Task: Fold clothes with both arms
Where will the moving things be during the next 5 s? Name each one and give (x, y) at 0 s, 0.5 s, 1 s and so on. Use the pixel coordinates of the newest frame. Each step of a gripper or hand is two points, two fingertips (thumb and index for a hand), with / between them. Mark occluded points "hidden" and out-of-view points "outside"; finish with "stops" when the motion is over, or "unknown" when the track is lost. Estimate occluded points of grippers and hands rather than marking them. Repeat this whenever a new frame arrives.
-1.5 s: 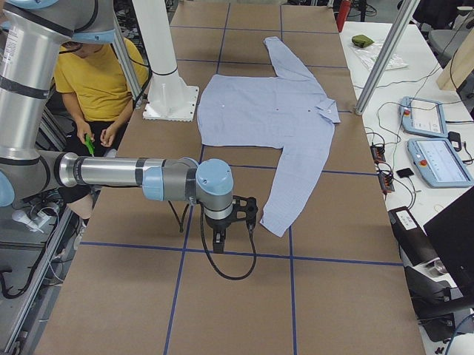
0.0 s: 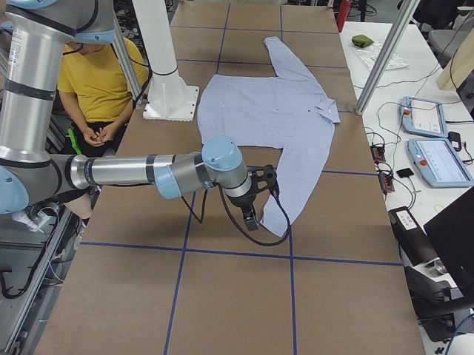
light blue striped shirt: (276, 120) (276, 120) (276, 120) (276, 120) (276, 120) (276, 120) (276, 120) (275, 119) (275, 118) (274, 115) (272, 111)
hand on the left: (98, 137)/(101, 143) (97, 137)/(100, 143) (96, 137)/(99, 143) (96, 137)/(98, 143) outside outside outside outside outside outside (78, 50)/(75, 44)
robot's right gripper: (250, 201)/(256, 226) (265, 209)/(270, 234) (278, 201)/(277, 224) (276, 202)/(273, 223) (272, 210)/(269, 227) (269, 218)/(266, 232) (270, 218)/(268, 229) (269, 221)/(269, 221) (283, 195)/(283, 195) (313, 133)/(313, 133) (310, 95)/(310, 95)

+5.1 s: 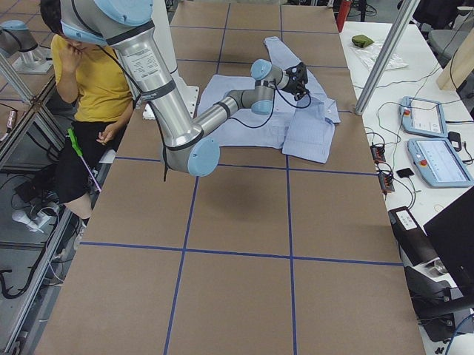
hand on the left: (78, 50)/(75, 44) (90, 102)/(90, 103) (92, 120)/(94, 124) (77, 74)/(75, 72) (65, 46)/(60, 39) (61, 43)/(54, 37) outside outside outside outside outside
robot's left gripper: outside outside outside outside outside outside outside/(274, 1) (281, 16)/(276, 22) (275, 29)/(274, 33) (270, 37)/(270, 39) (270, 39)/(270, 41)
robot's right gripper: (307, 92)/(307, 92) (302, 87)/(302, 87) (297, 92)/(297, 92) (293, 86)/(293, 86) (290, 76)/(290, 78) (296, 67)/(296, 73) (307, 69)/(308, 77) (305, 86)/(309, 99) (305, 116)/(309, 135) (299, 141)/(302, 162) (299, 142)/(301, 163)

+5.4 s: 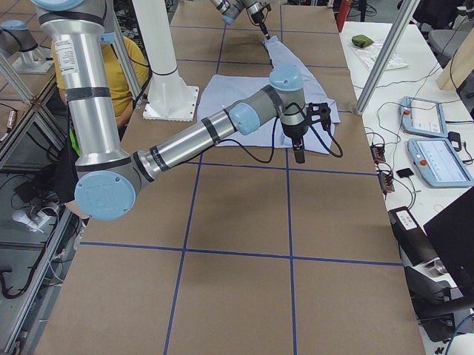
robot's left gripper: (269, 40)/(269, 40) (270, 40)/(270, 40) (279, 40)/(279, 40) (288, 50)/(288, 50) (291, 70)/(291, 70) (290, 77)/(290, 77) (278, 99)/(278, 99) (271, 112)/(269, 113) (270, 96)/(263, 100) (261, 72)/(253, 76) (247, 64)/(241, 68)
robot's right gripper: (299, 141)/(301, 162) (299, 140)/(301, 161) (298, 140)/(301, 161) (298, 141)/(300, 162) (298, 141)/(300, 162) (298, 141)/(300, 162) (298, 141)/(300, 162) (298, 141)/(300, 162) (291, 133)/(291, 152) (261, 116)/(258, 133) (234, 118)/(229, 133)

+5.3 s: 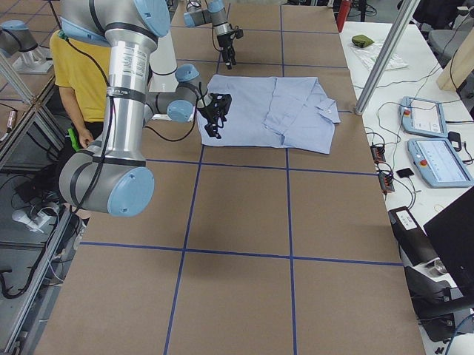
robot's left gripper: (236, 66)/(231, 70) (224, 69)/(222, 76) (220, 72)/(218, 78) (218, 74)/(216, 79) (217, 75)/(215, 80) stops
robot's right gripper: (226, 122)/(221, 138) (223, 123)/(218, 139) (222, 123)/(217, 139) (221, 123)/(217, 139) (221, 123)/(216, 138) (221, 123)/(216, 139) (221, 123)/(216, 139) (221, 124)/(216, 140) (220, 124)/(214, 140) (215, 131)/(211, 142) (211, 139)/(209, 147)

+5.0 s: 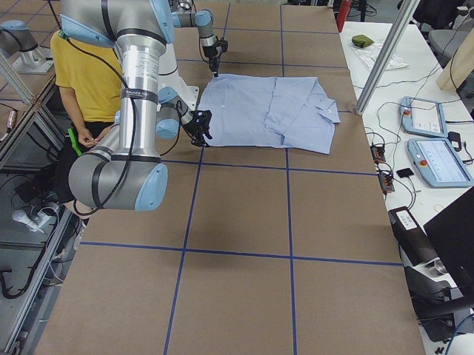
light blue striped shirt: (267, 113) (267, 113) (267, 113) (267, 113) (268, 112) (268, 111) (261, 106) (257, 104) (267, 109) (274, 112) (276, 113)
robot's left gripper: (217, 78)/(217, 78) (217, 77)/(217, 77) (217, 77)/(217, 77) (217, 77)/(217, 77) (217, 77)/(217, 77) (216, 73)/(216, 73) (209, 52)/(209, 52) (215, 44)/(215, 44) (245, 50)/(245, 50) (272, 46)/(272, 46) (291, 57)/(291, 57)
robot's right gripper: (211, 139)/(209, 147) (209, 139)/(207, 146) (208, 141)/(206, 147) (207, 142)/(205, 147) (206, 143)/(206, 144) (206, 137)/(206, 137) (197, 113)/(197, 113) (205, 103)/(205, 104) (235, 99)/(235, 99) (270, 102)/(270, 102) (293, 112)/(293, 112)

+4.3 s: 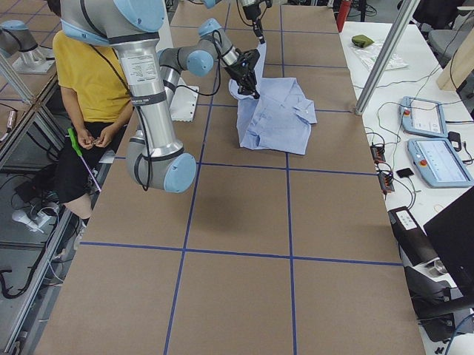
hand on the left: (93, 139)/(91, 146) (94, 139)/(93, 146) (94, 139)/(94, 146) (94, 139)/(95, 146) (94, 139)/(94, 146) (94, 139)/(93, 146) (94, 139)/(94, 145) (93, 117)/(94, 121) (94, 83)/(92, 82) (94, 49)/(91, 44) (94, 44)/(90, 38)
robot's left gripper: (261, 44)/(261, 44) (286, 54)/(286, 54) (294, 61)/(294, 61) (298, 73)/(298, 73) (299, 75)/(299, 75) (299, 75)/(299, 75) (298, 75)/(298, 75) (298, 74)/(297, 76) (295, 64)/(289, 71) (274, 65)/(269, 71) (260, 73)/(257, 78)
robot's right gripper: (255, 98)/(255, 98) (285, 109)/(285, 109) (298, 120)/(297, 120) (302, 137)/(302, 137) (305, 137)/(305, 137) (305, 136)/(305, 137) (306, 141)/(306, 141) (308, 136)/(307, 140) (305, 121)/(303, 135) stops

